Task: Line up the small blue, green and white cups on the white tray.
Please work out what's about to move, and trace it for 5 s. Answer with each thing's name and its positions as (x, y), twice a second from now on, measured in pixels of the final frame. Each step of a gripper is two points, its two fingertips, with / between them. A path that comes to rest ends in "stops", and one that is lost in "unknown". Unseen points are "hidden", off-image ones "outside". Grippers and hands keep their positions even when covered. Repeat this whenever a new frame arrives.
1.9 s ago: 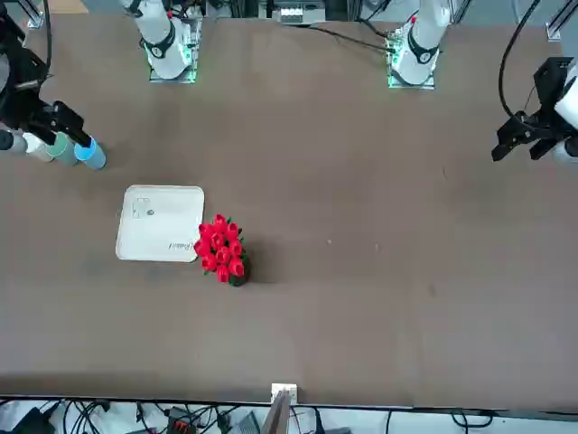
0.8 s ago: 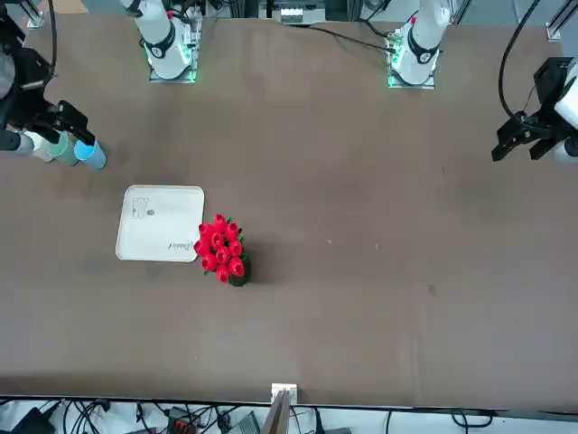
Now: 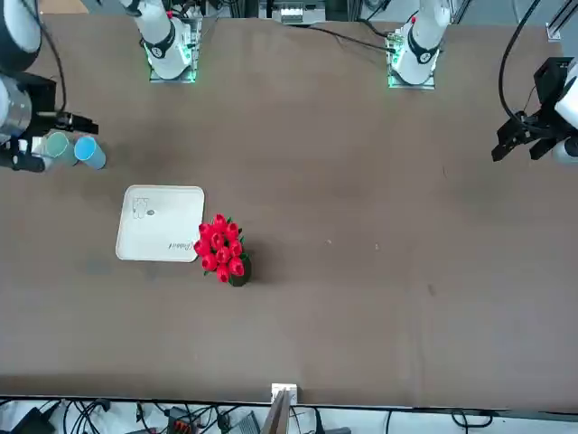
small blue cup: (90, 153) (90, 153) (90, 153) (90, 153) (90, 153) (90, 153) (90, 153) (89, 153) (91, 154) (105, 169) (119, 184)
left gripper: (98, 131)/(68, 129) (90, 137)/(63, 136) (95, 141)/(69, 140) (100, 145)/(75, 145) (105, 149)/(80, 149) (108, 152)/(85, 152) (108, 153)/(87, 155) (101, 152)/(86, 157) (103, 153)/(88, 158) (118, 167)/(103, 173) (134, 182)/(119, 188)

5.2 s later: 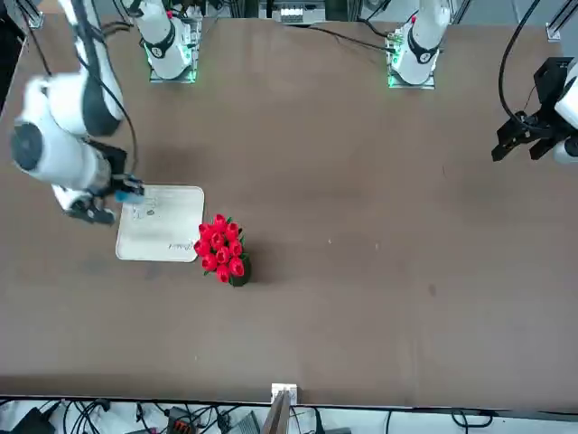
small blue cup: (126, 192) (147, 201) (168, 211) (180, 216) stops
left gripper: (142, 189)/(126, 195) (162, 199)/(146, 206) (182, 209)/(166, 216) (193, 214)/(175, 222) (194, 214)/(173, 224) (195, 214)/(171, 225) (175, 203)/(147, 215) (116, 185)/(98, 193) (54, 150)/(58, 174) (43, 140)/(49, 169) (48, 141)/(50, 170)

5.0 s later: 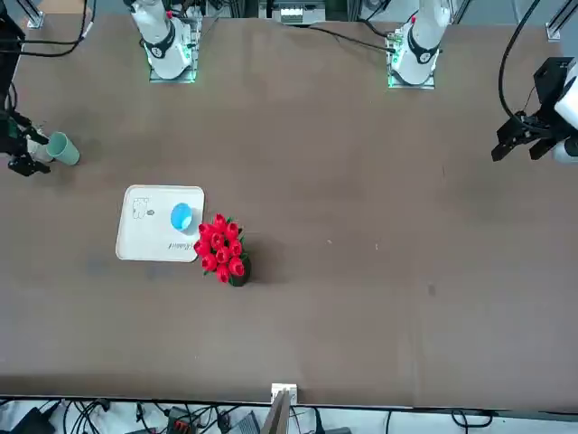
small green cup: (62, 148) (62, 148) (62, 148) (62, 149) (61, 150) (61, 165) (91, 191) (140, 212) (154, 217) stops
left gripper: (48, 141)/(50, 170) (54, 140)/(55, 168) (60, 143)/(61, 168) (63, 146)/(66, 167) (61, 147)/(67, 165) (60, 164)/(66, 184) (88, 189)/(95, 210) (136, 211)/(140, 231) (154, 217)/(160, 237) (158, 216)/(161, 233) (159, 215)/(160, 233)

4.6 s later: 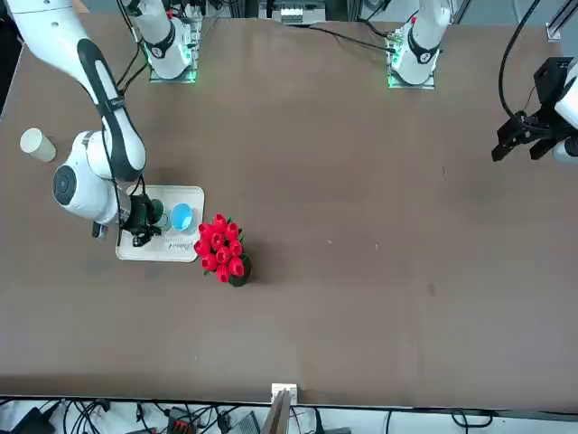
left gripper: (158, 215)/(161, 232) (159, 214)/(160, 233) (158, 215)/(155, 240) (150, 210)/(146, 240) (120, 185)/(121, 218) (68, 166)/(69, 199) (33, 156)/(33, 186) (23, 147)/(22, 176) (23, 139)/(22, 167) (27, 135)/(26, 161) (33, 143)/(34, 164)

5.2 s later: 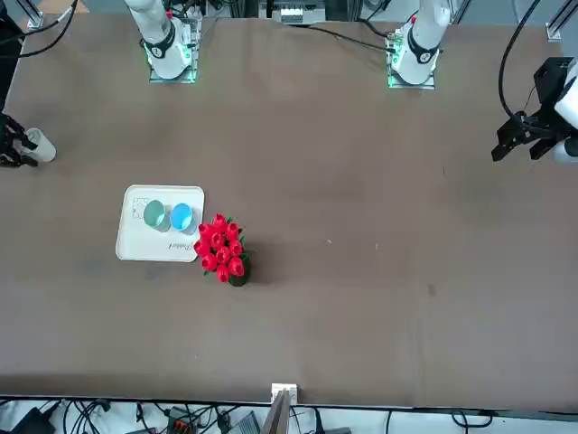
small white cup: (38, 145) (36, 146) (38, 151) (48, 163) (71, 180) (100, 194) (123, 206) (130, 211) stops
left gripper: (36, 146)/(38, 165) (32, 146)/(38, 161) (33, 151)/(40, 166) (42, 165)/(50, 180) (65, 183)/(72, 198) (95, 198)/(101, 212) (120, 211)/(123, 225) (126, 215)/(129, 228) (132, 217)/(132, 231) (127, 214)/(126, 232) (114, 205)/(116, 229)

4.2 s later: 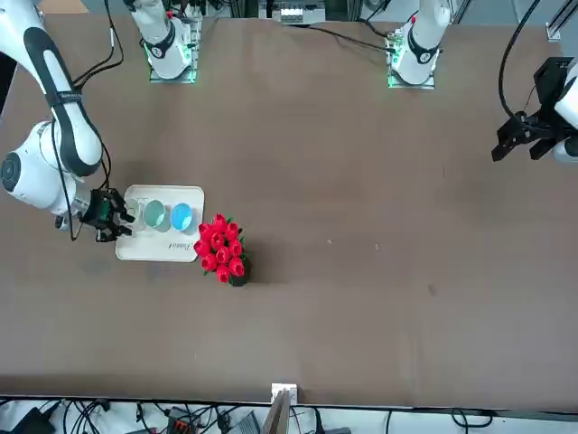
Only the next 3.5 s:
left gripper: (134, 219)/(131, 233) (120, 209)/(121, 231) (107, 200)/(110, 228) (94, 191)/(100, 225) (59, 181)/(79, 205) (66, 179)/(42, 184) (77, 158)/(42, 165) (84, 148)/(47, 156)

